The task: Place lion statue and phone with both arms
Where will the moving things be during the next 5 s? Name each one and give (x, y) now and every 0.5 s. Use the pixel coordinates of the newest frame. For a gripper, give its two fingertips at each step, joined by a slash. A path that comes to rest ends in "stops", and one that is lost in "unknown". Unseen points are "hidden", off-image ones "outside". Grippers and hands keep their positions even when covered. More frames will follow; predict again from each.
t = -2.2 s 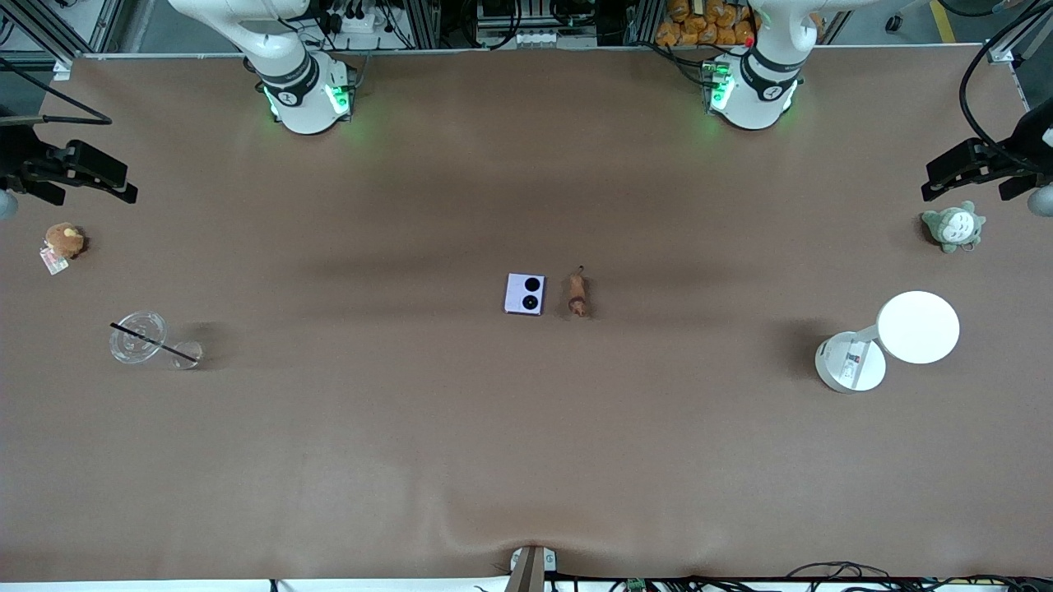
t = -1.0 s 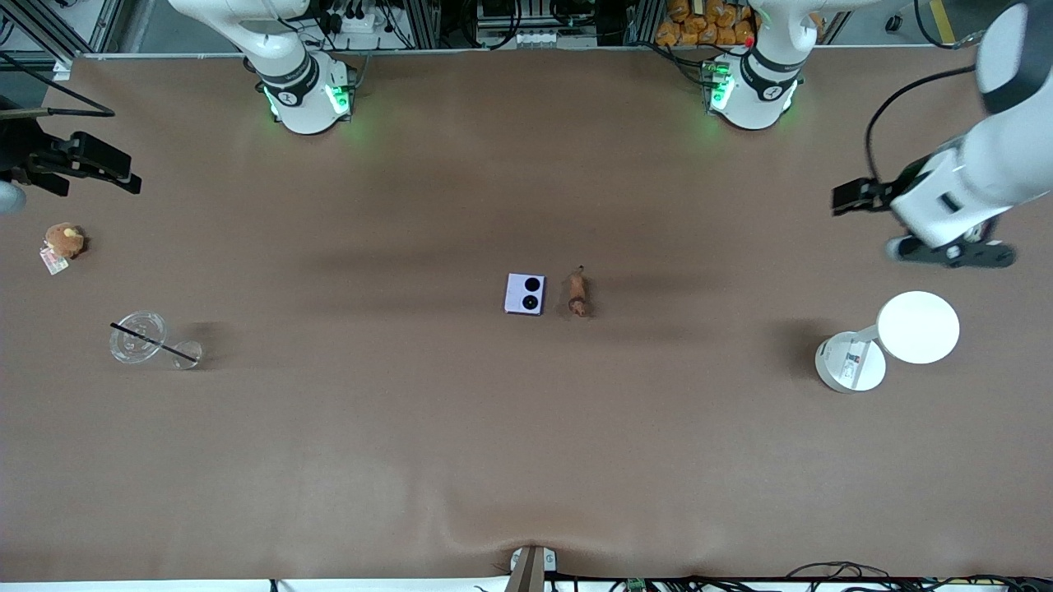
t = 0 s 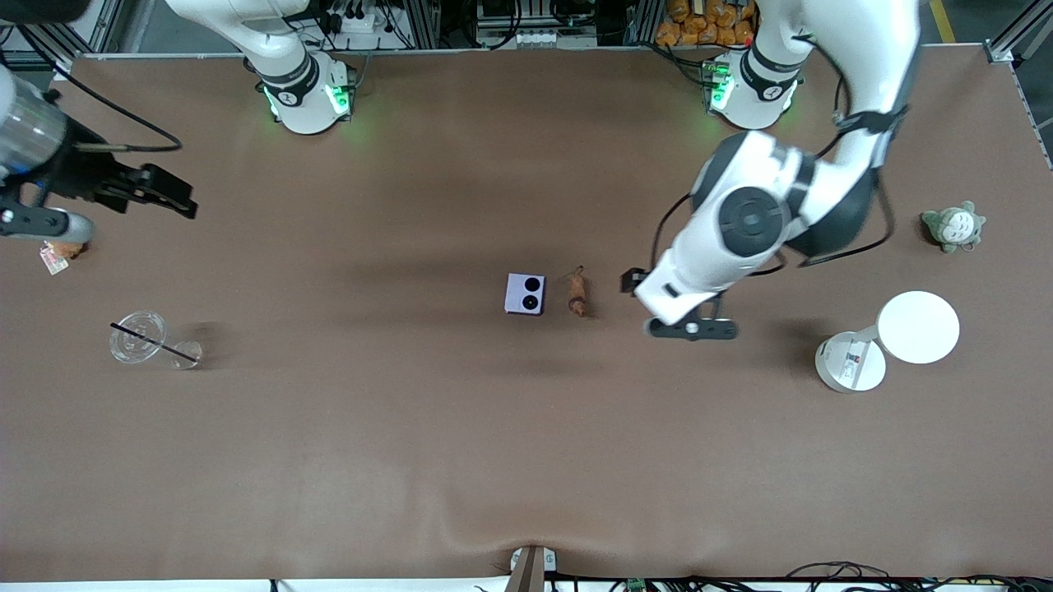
brown lion statue: (577, 293) hidden hidden hidden hidden (739, 319) (774, 339) (779, 354) (777, 360) stops
robot's left gripper: (634, 294)/(686, 296) (575, 297)/(621, 299) (557, 300)/(599, 300) (568, 311)/(588, 312) (631, 323)/(649, 323) (735, 349)/(753, 348) (773, 372)/(792, 373) (768, 380)/(786, 381) (769, 382)/(807, 387) (758, 376)/(809, 385) (787, 357)/(845, 366)
robot's right gripper: (132, 208)/(195, 213) (208, 224)/(267, 235) (260, 243)/(317, 257) (275, 248)/(331, 265) (301, 254)/(355, 272) (332, 262)/(385, 279) (378, 266)/(429, 282) (419, 282)/(468, 295) (473, 300)/(518, 307) (496, 289)/(538, 298) (505, 292)/(545, 301)

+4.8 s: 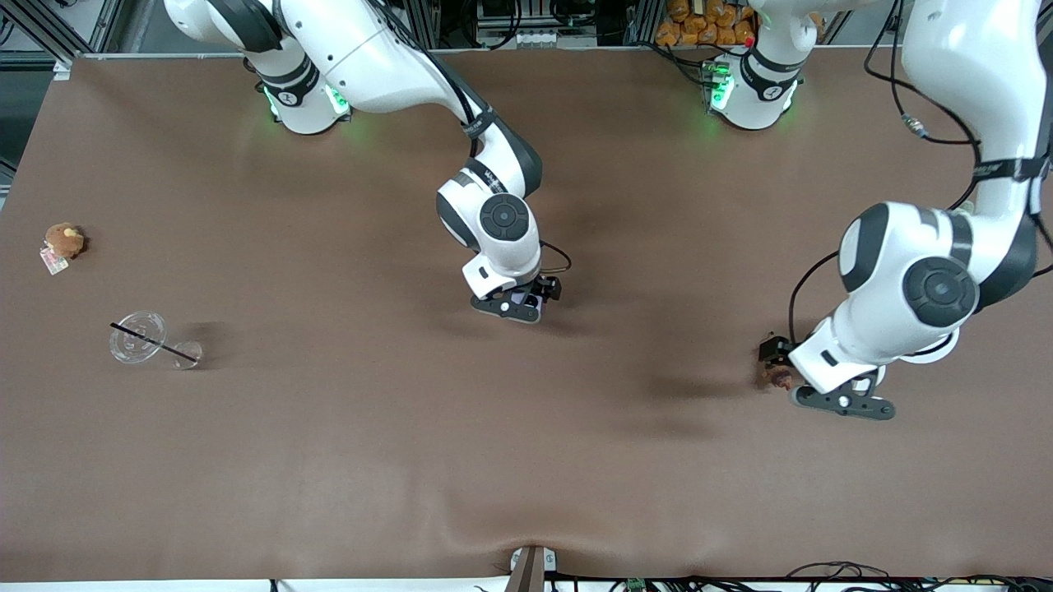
lavender flip phone: (525, 294) (525, 294) hidden hidden (461, 332) (352, 356) (239, 381) (229, 388) (235, 373) stops
robot's left gripper: (771, 367)/(826, 376) (797, 342)/(857, 350) (829, 292)/(893, 297) (862, 252)/(931, 254) (899, 188)/(972, 187) (922, 196)/(995, 191) (925, 209)/(996, 204) stops
robot's right gripper: (503, 289)/(544, 298) (503, 294)/(543, 302) (501, 295)/(541, 304) (504, 298)/(538, 305) (470, 326)/(506, 338) (327, 361)/(368, 375) (192, 387)/(234, 395) (211, 399)/(249, 403) (215, 378)/(251, 381) (211, 375)/(253, 377) (172, 389)/(220, 392)

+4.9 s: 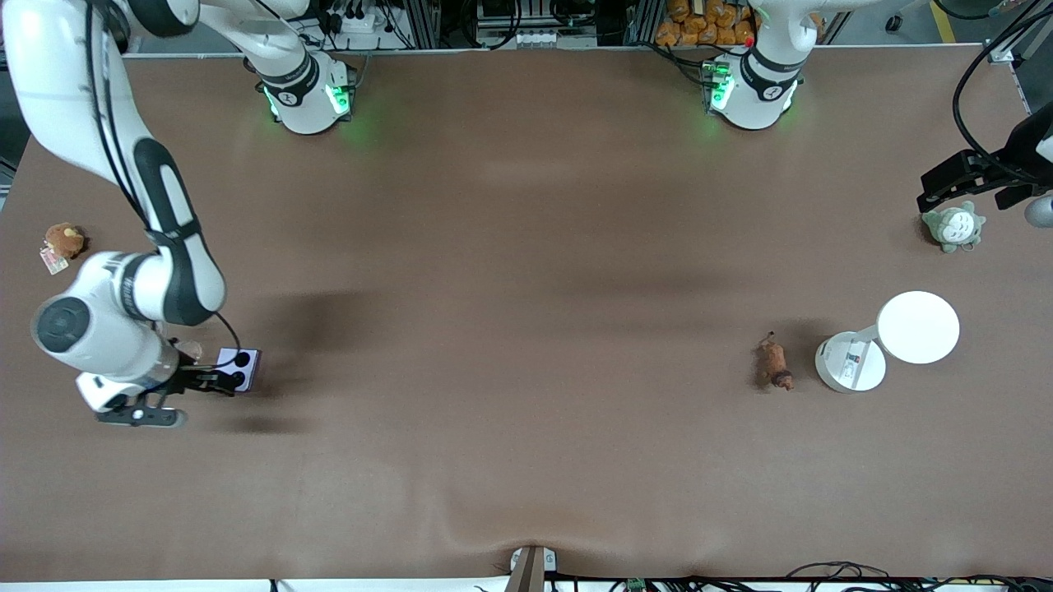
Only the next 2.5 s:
robot's right gripper: (183, 389)/(229, 392) (127, 351)/(180, 354) (104, 275)/(165, 274) (77, 182)/(137, 182) (85, 184)/(146, 188) (71, 190)/(134, 194)

